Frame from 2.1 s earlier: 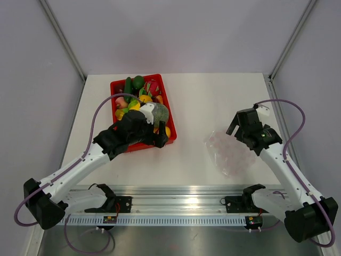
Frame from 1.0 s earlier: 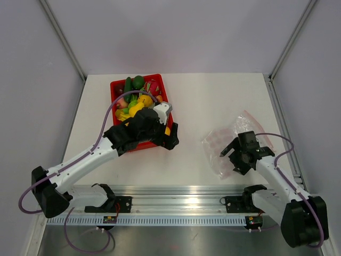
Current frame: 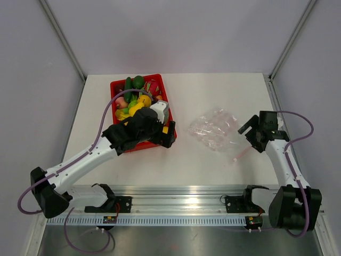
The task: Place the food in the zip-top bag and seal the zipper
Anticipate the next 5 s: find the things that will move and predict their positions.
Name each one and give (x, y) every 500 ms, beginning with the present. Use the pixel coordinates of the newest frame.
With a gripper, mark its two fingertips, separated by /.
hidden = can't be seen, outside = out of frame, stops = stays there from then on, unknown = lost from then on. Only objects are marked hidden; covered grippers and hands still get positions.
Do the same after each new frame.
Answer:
clear zip-top bag: (222, 133) (222, 133) (221, 132) (215, 129) (209, 130) (208, 130) (210, 130) (211, 130) (221, 124) (239, 119) (221, 132)
robot's left gripper: (157, 132)/(175, 139) (160, 135)/(177, 141) (165, 137)/(182, 144) (197, 128)/(212, 135) (210, 133)/(223, 140) (217, 135)/(224, 138) (214, 138)/(214, 138) (216, 135)/(216, 135) (223, 127)/(223, 127) (227, 121)/(227, 121) (200, 138)/(200, 138)
robot's right gripper: (241, 132)/(253, 145) (243, 143)/(251, 151) (245, 145)/(245, 145) (235, 129)/(235, 129) (225, 128)/(225, 128) (223, 128)/(223, 128) (233, 121)/(240, 127) (228, 134)/(234, 140) (248, 123)/(248, 123) (244, 103)/(244, 103) (212, 123)/(212, 123)

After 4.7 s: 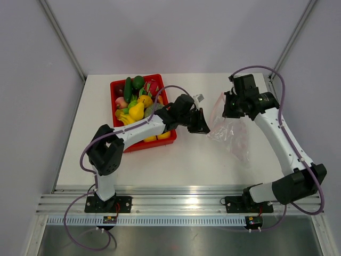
clear zip-top bag: (229, 131) (215, 133) (210, 130) (214, 130) stops
robot's left gripper: (211, 133)/(211, 133) (193, 135)/(193, 135) (184, 133)/(187, 133) (182, 129)/(198, 130) (200, 127)/(200, 127) (190, 127)/(190, 127) (180, 124)/(193, 125) (143, 100)/(163, 102) (131, 102)/(147, 104) (132, 104)/(143, 106) (134, 105)/(141, 106)
robot's right gripper: (224, 115)/(224, 115) (209, 125)/(209, 125) (202, 124)/(202, 124) (203, 124)/(203, 124) (205, 125)/(205, 125) (213, 122)/(213, 122) (211, 123)/(211, 123) stops

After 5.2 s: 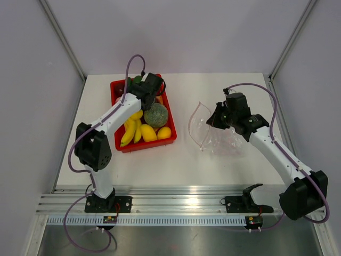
clear zip-top bag: (214, 131) (208, 127) (208, 127) (207, 127) (207, 129) (209, 132) stops
yellow pear: (136, 111) (152, 108) (186, 119) (190, 122) (197, 130) (209, 138) (209, 139) (210, 139) stops
orange fruit: hidden hidden hidden hidden (145, 101) hidden (145, 101) (145, 101) (145, 101) (144, 99) (157, 107)
robot's left gripper: (134, 104)/(141, 105) (150, 97)/(157, 99) (184, 109)/(190, 111) (192, 115)/(198, 117) (185, 114)/(200, 118) (149, 94)/(164, 94) (129, 112)/(145, 109) (133, 100)/(148, 96) (137, 102)/(151, 98) (139, 103)/(150, 100) (145, 97)/(158, 96)
robot's right gripper: (208, 122)/(208, 122) (201, 117)/(201, 117) (199, 116)/(199, 116) (200, 114)/(200, 114) (201, 117)/(201, 117) (203, 119)/(203, 119) stops

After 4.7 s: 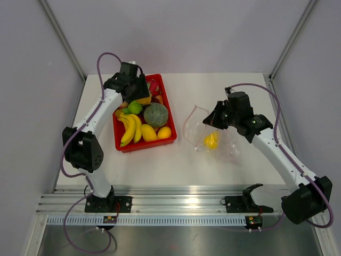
yellow pear: (212, 140) (212, 140) (212, 140) (214, 141) (214, 141) (214, 142) (214, 142) (214, 142) (213, 141) (215, 142) (222, 146)
orange fruit: (143, 98) (168, 115) (194, 132) (203, 138) (204, 139) (204, 140) (204, 140) (203, 140) (202, 138) (204, 138) (210, 140)
light green round fruit: (135, 108) (135, 108) (135, 108) (135, 108) (135, 108) (135, 108) (135, 109) (145, 104) (171, 118) (193, 134) (197, 138)
robot's left gripper: (137, 98)/(148, 96) (166, 109)/(177, 111) (185, 126)/(197, 129) (171, 109)/(185, 111) (133, 99)/(149, 96) (124, 105)/(140, 102) (128, 108)/(140, 105) (132, 101)/(144, 99) (173, 116)/(184, 118) (185, 123)/(201, 125) (167, 106)/(178, 106)

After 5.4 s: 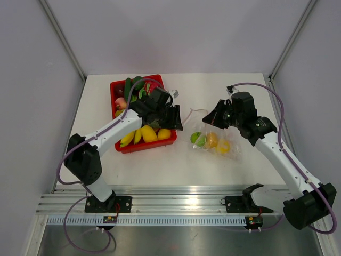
clear zip-top bag: (211, 135) (211, 132) (205, 113) (206, 118) (208, 120) (213, 115) (216, 118) (212, 126) stops
yellow pear: (223, 146) (225, 145) (213, 126) (214, 128) (216, 129) (224, 128) (231, 136) (227, 140) stops
orange fruit: (211, 140) (213, 139) (206, 119) (204, 125) (205, 127) (217, 120) (226, 125) (221, 129) (219, 129) stops
light green round fruit: (198, 139) (203, 137) (199, 123) (203, 130) (209, 135) (218, 136) (220, 138) (213, 140) stops
robot's left gripper: (177, 129)/(182, 129) (186, 126)/(186, 126) (187, 112)/(187, 112) (192, 116)/(192, 116) (196, 126)/(196, 126) (200, 115)/(200, 115) (194, 112)/(194, 112) (185, 118)/(186, 118) (159, 103)/(172, 107) (145, 109)/(162, 106) (139, 103)/(148, 98)
robot's right gripper: (204, 120)/(204, 120) (206, 120)/(206, 120) (216, 105)/(216, 105) (217, 110)/(217, 110) (216, 121)/(216, 121) (219, 118)/(219, 118) (226, 108)/(226, 108) (217, 113)/(217, 113) (212, 112)/(212, 112) stops

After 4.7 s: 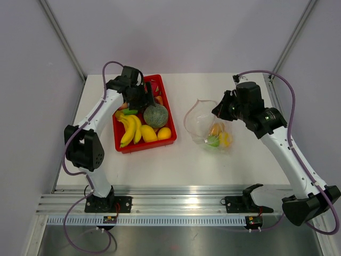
netted green melon: (156, 115) (156, 115) (156, 115) (156, 115) (156, 115) (156, 115) (156, 115) (154, 116) (152, 116) (149, 112) (151, 103)
robot's left gripper: (142, 109)/(155, 105) (141, 103)/(150, 99) (143, 103)/(150, 100) (140, 109)/(147, 105) (139, 105)/(147, 101) (140, 108)/(148, 104) (148, 100)/(157, 97) (154, 107)/(157, 106) (151, 105)/(152, 105) (148, 99)/(149, 99) (149, 81)/(150, 81)

